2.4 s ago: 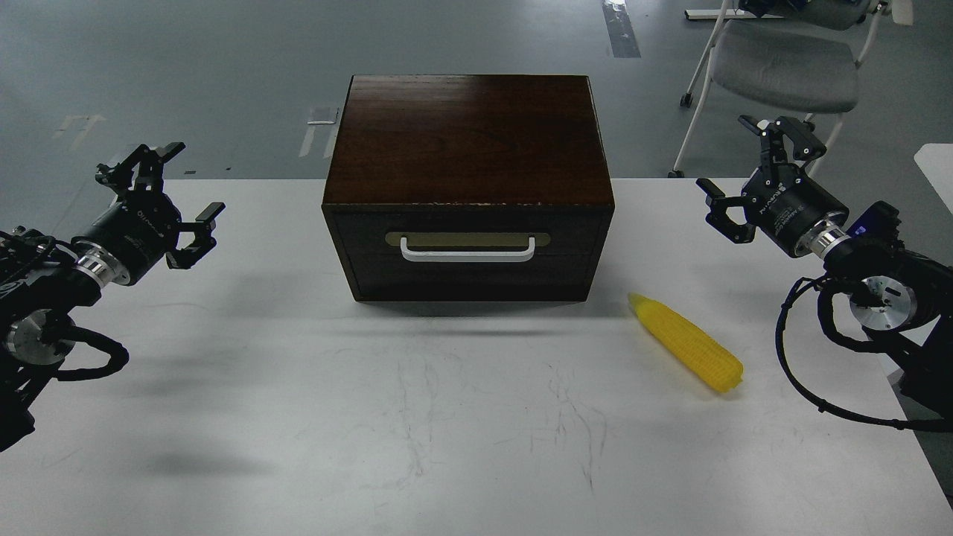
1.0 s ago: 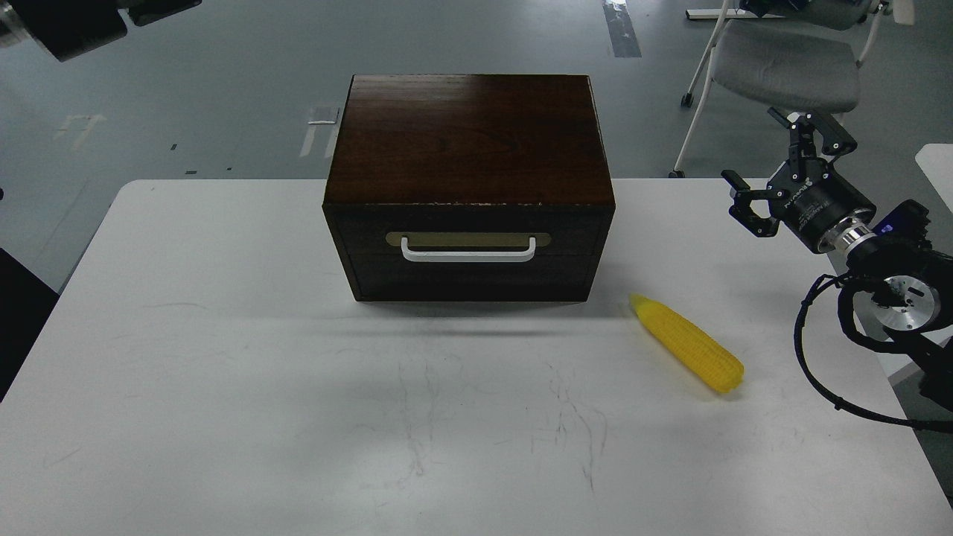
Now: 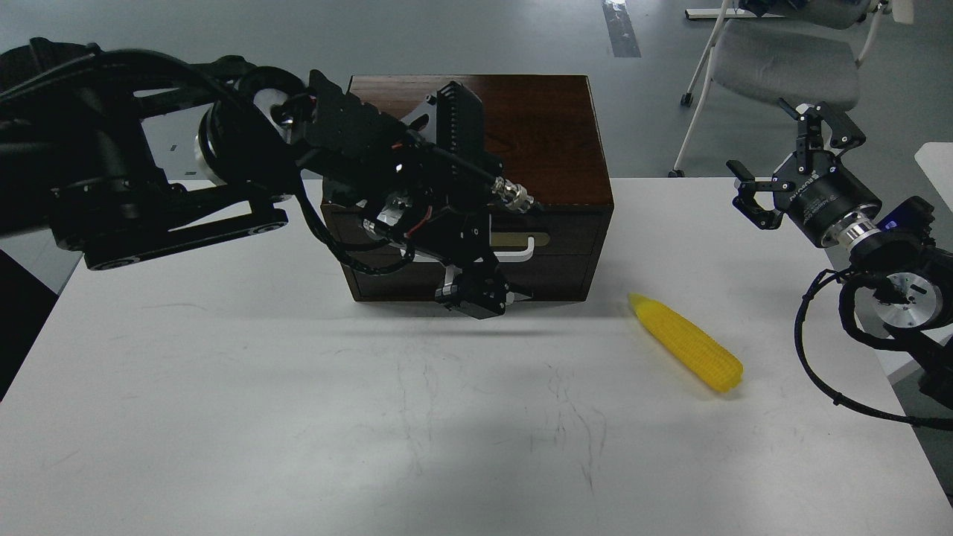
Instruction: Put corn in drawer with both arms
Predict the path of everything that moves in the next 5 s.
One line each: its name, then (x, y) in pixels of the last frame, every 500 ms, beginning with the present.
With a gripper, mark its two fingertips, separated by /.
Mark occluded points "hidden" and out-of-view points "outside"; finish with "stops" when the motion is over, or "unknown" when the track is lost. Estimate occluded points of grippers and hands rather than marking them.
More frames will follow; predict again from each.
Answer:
wooden drawer with white handle: (468, 238) (468, 238) (468, 238) (468, 238) (468, 238) (468, 238) (468, 238) (468, 239) (469, 246) (472, 255) (474, 266)
robot's left gripper: (523, 277)/(516, 197) (480, 292)/(478, 222) (467, 294)/(465, 227) (468, 292)/(465, 226) (470, 295)/(468, 229) (462, 302)/(461, 237) (455, 301)/(454, 237) (468, 317)/(469, 252) (470, 333)/(473, 268) (481, 369)/(488, 302) (484, 394)/(494, 324)
robot's right gripper: (784, 104)/(735, 161) (788, 109)/(738, 165) (792, 111)/(742, 167) (796, 112)/(746, 168) (799, 113)/(749, 169) (800, 118)/(750, 173) (801, 117)/(751, 172) (802, 120)/(751, 175) (804, 125)/(753, 179) (812, 124)/(760, 178) (813, 125)/(761, 179)

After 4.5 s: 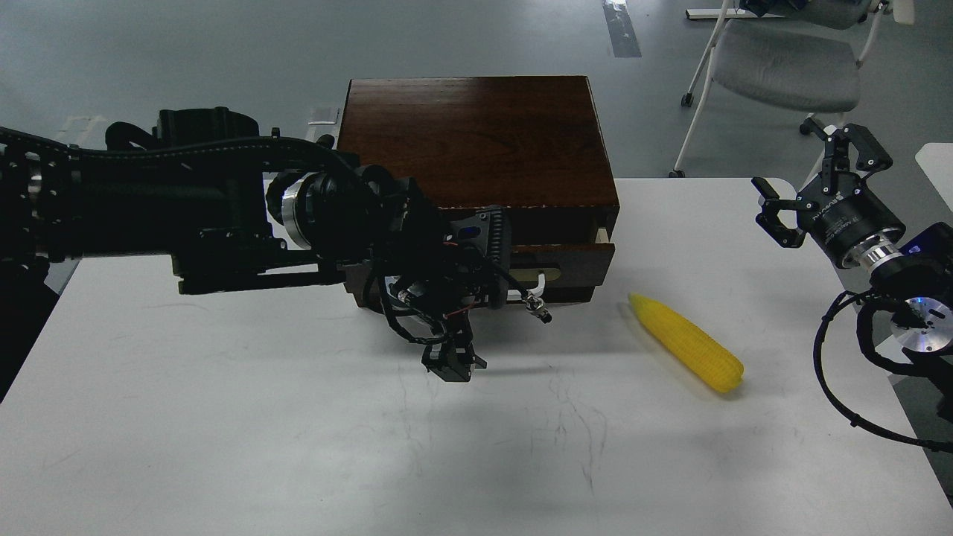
wooden drawer with white handle: (474, 258) (474, 267) (475, 277) stops
robot's left gripper: (482, 373)/(490, 305) (483, 394)/(492, 324) (483, 403)/(492, 332) (478, 392)/(487, 322) (474, 379)/(482, 308) (480, 383)/(486, 310) (556, 315)/(543, 236) outside/(398, 24) outside/(215, 57) (152, 9)/(206, 79) (157, 5)/(212, 75)
robot's right gripper: (812, 124)/(761, 178) (813, 125)/(762, 178) (814, 126)/(762, 180) (814, 127)/(762, 180) (818, 128)/(766, 181) (822, 129)/(769, 182) (823, 130)/(770, 183) (821, 140)/(770, 193) (857, 135)/(804, 190) (832, 105)/(826, 163) (711, 264)/(754, 252)

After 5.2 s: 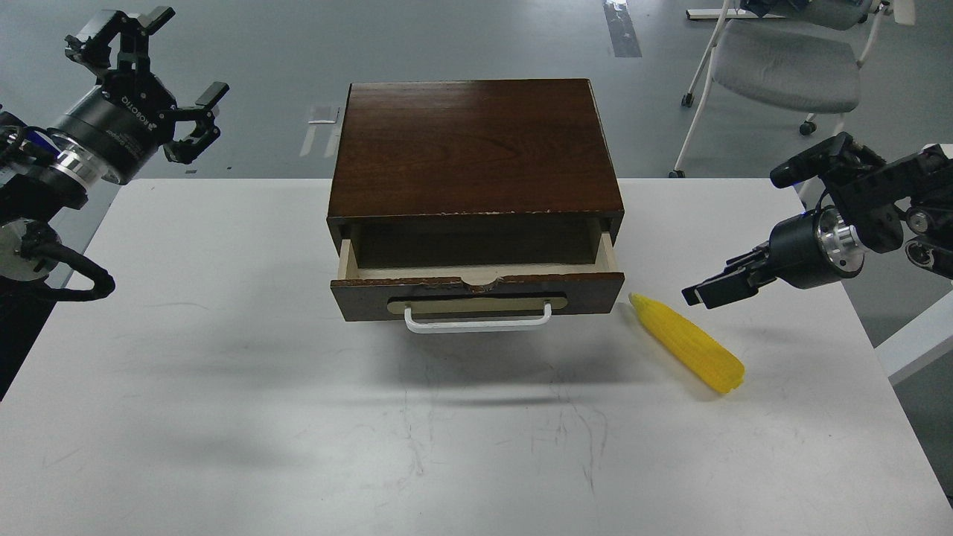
yellow corn cob: (689, 344) (689, 344) (689, 344) (682, 350) (697, 218) (626, 131) (504, 192) (480, 219) (498, 235) (504, 243) (505, 246)
robot's right gripper: (693, 296)/(735, 272) (707, 344)/(744, 309) (676, 351)/(710, 320) (681, 355)/(684, 352) (698, 247)/(698, 247) (599, 83)/(599, 83) (518, 201)/(518, 201) (493, 225)/(493, 225) (513, 247)/(513, 236) (517, 263)/(517, 233) (518, 267)/(519, 232)

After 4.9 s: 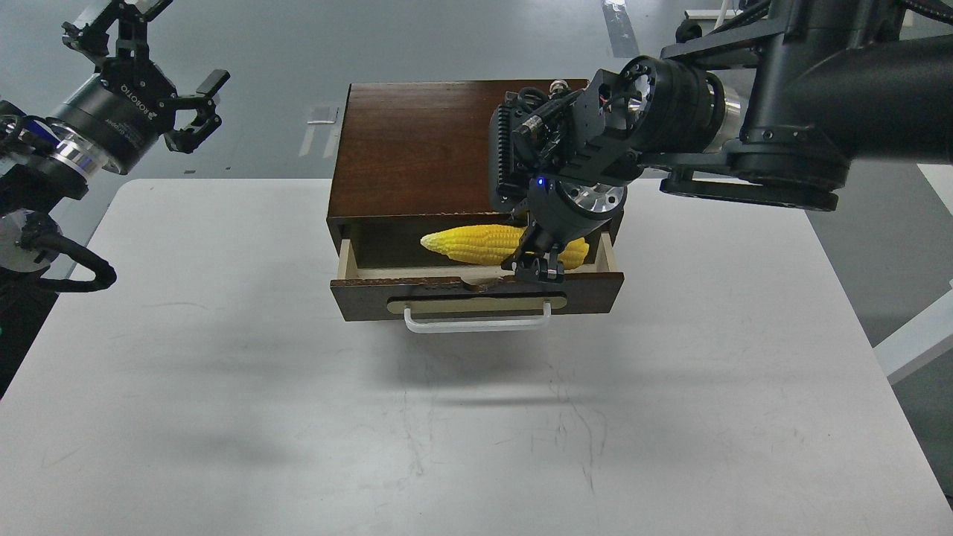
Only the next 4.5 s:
yellow corn cob: (505, 246) (505, 246) (505, 246) (501, 246) (488, 260) stops
robot's left gripper: outside/(215, 62) outside/(215, 62) outside/(215, 62) outside/(215, 63) outside/(215, 63) outside/(215, 62) outside/(218, 66) (199, 25)/(250, 92) (223, 75)/(266, 137) (225, 74)/(268, 136)
robot's right gripper: (518, 267)/(519, 232) (519, 268)/(519, 231) (518, 269)/(519, 229) (518, 269)/(519, 229) (518, 271)/(518, 227) (493, 257)/(497, 211) (442, 97)/(491, 59) outside/(700, 6) (834, 5)/(786, 78) (754, 102)/(720, 161)

